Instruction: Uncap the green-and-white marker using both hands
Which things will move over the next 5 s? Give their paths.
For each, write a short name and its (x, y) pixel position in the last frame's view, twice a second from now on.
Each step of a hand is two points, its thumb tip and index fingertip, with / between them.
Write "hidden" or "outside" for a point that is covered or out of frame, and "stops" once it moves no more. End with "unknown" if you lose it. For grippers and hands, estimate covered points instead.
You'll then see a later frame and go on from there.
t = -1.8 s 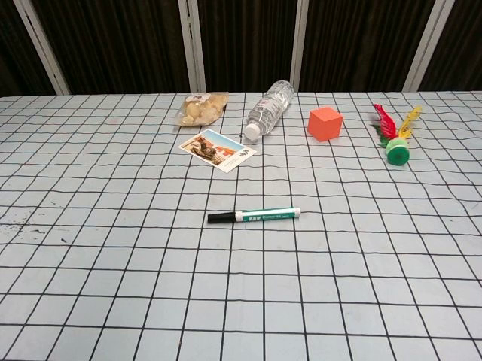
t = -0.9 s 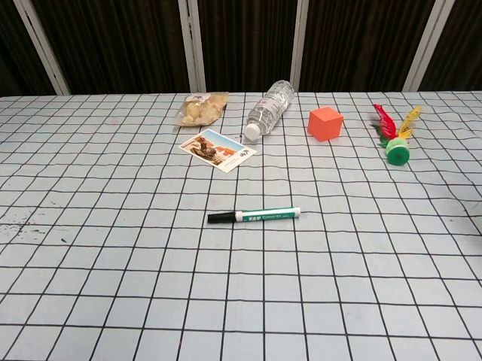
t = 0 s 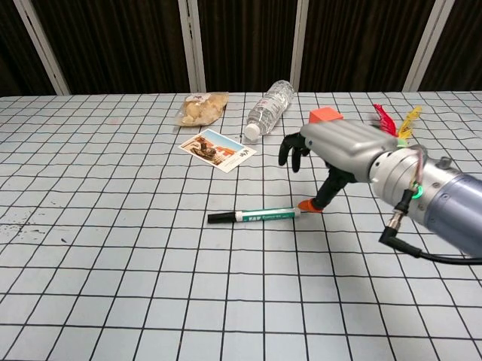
green-and-white marker: (264, 215) (264, 215) (264, 214) (264, 213) (265, 212) (269, 207) (270, 172) (293, 142) (301, 116) (222, 119) (206, 113)
black marker cap: (221, 218) (221, 218) (221, 217) (222, 216) (224, 211) (242, 188) (241, 152) (243, 118) (233, 91) (154, 98) (140, 93)
left robot hand: outside outside outside outside outside outside outside outside outside (52, 97)/(90, 21) (93, 106)/(125, 48)
right robot hand: (300, 205)/(282, 163) (282, 221)/(268, 188) (273, 220)/(267, 200) (269, 217)/(271, 208) (271, 217)/(274, 212) (272, 219)/(277, 214) (274, 186)/(281, 180) (298, 158)/(307, 151) (308, 135)/(319, 126) (233, 139)/(242, 129) (214, 133)/(223, 123)

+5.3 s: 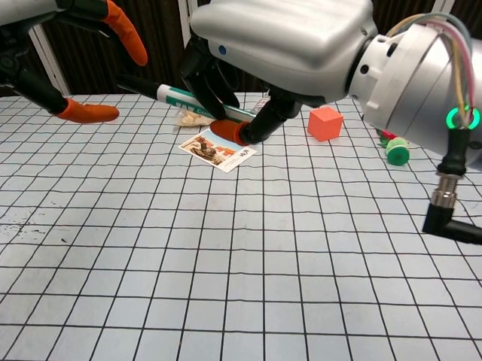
green-and-white marker: (203, 106) (208, 105) (215, 108) (217, 108) (217, 108) (219, 109) (223, 112) (243, 129) (274, 163) (288, 183) (288, 198)
black marker cap: (138, 85) (142, 84) (149, 87) (151, 86) (151, 86) (152, 86) (146, 82) (111, 63) (51, 99) (100, 227) (101, 222)
left robot hand: (116, 113)/(143, 62) (128, 108)/(142, 73) (135, 99)/(145, 73) (140, 96)/(149, 74) (143, 95)/(150, 75) (144, 96)/(149, 77) (137, 91)/(141, 72) (103, 74)/(105, 52) (40, 100)/(44, 79) (75, 190)/(88, 164) (88, 189)/(111, 139)
right robot hand: (212, 126)/(221, 117) (216, 126)/(225, 117) (222, 128)/(231, 119) (224, 127)/(233, 119) (225, 129)/(234, 120) (228, 130)/(237, 122) (235, 132)/(244, 123) (257, 149)/(265, 141) (283, 181)/(291, 174) (296, 199)/(303, 192) (296, 212)/(302, 205)

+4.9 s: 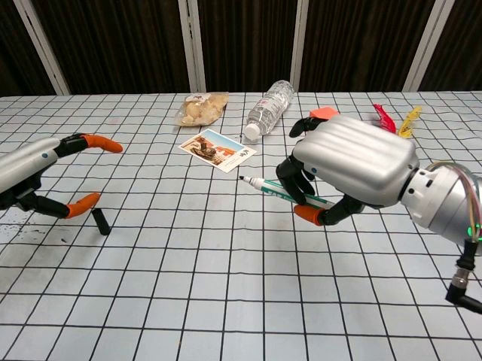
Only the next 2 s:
green-and-white marker: (288, 193) (287, 218) (284, 234) stops
left robot hand: (97, 197)/(120, 149) (50, 158)/(73, 99) (20, 132)/(41, 65) outside outside
right robot hand: (295, 209)/(302, 202) (297, 221)/(303, 215) (305, 233)/(269, 187) (402, 174)/(370, 116) outside

